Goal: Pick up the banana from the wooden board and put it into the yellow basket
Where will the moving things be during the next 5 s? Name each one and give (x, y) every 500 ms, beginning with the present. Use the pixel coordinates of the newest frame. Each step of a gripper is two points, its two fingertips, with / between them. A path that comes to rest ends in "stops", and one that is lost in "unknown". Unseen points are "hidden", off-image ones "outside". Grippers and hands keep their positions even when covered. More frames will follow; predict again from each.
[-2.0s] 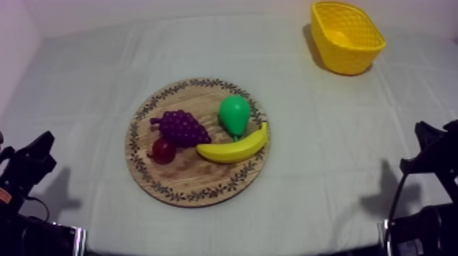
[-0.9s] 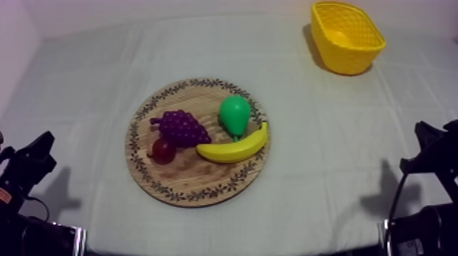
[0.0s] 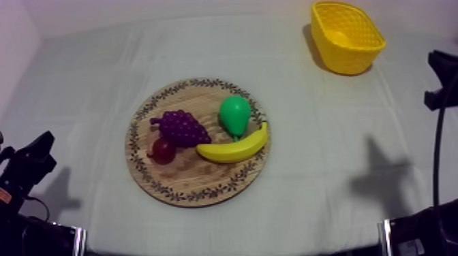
yellow banana: (235, 149) (235, 149) (235, 149) (235, 149) (235, 149) (235, 149) (235, 149) (235, 149) (235, 148) (239, 128) (263, 45)
robot's right gripper: (430, 57)/(432, 56) (374, 10)/(374, 9) (295, 72)/(295, 71) (288, 125)/(284, 100) (291, 156)/(278, 92) (274, 168)/(259, 111) (258, 181)/(243, 129) (237, 174)/(226, 124) (235, 159)/(230, 136) (242, 149)/(238, 129) (261, 58)/(262, 40)

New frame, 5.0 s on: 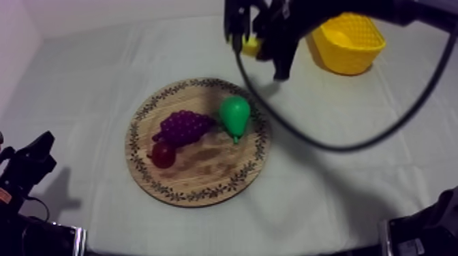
yellow banana: (263, 45) (301, 33) (339, 20) (348, 33) (348, 44) (348, 49) stops
robot's right gripper: (261, 58)/(262, 40) outside (336, 12)/(343, 1) (343, 31)/(351, 21) (342, 40)/(353, 24) (370, 18)/(371, 17) (420, 23)/(421, 23) (422, 73)/(423, 73) (418, 131)/(419, 131) (424, 130)/(425, 130) (424, 130)/(425, 129)

